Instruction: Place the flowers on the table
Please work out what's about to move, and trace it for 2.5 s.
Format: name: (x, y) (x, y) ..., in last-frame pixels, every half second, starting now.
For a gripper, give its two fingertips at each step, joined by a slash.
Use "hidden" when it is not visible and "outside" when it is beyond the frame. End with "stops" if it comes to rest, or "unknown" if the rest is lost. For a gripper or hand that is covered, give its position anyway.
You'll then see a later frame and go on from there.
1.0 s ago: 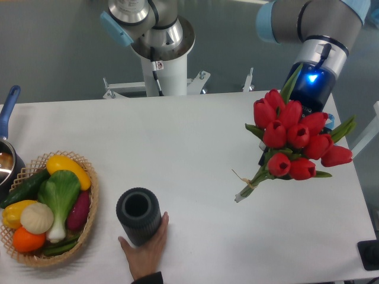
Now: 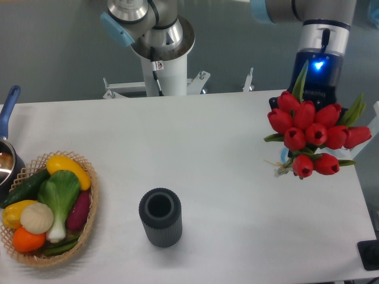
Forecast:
red tulip bouquet: (314, 135) (292, 157) (272, 184) (259, 211) (253, 224) (253, 224)
black two-finger gripper: (294, 153)/(310, 155) (285, 155)/(299, 158) (270, 170)/(287, 177) (256, 192)/(280, 203) (261, 182)/(294, 195) (281, 147)/(323, 160)

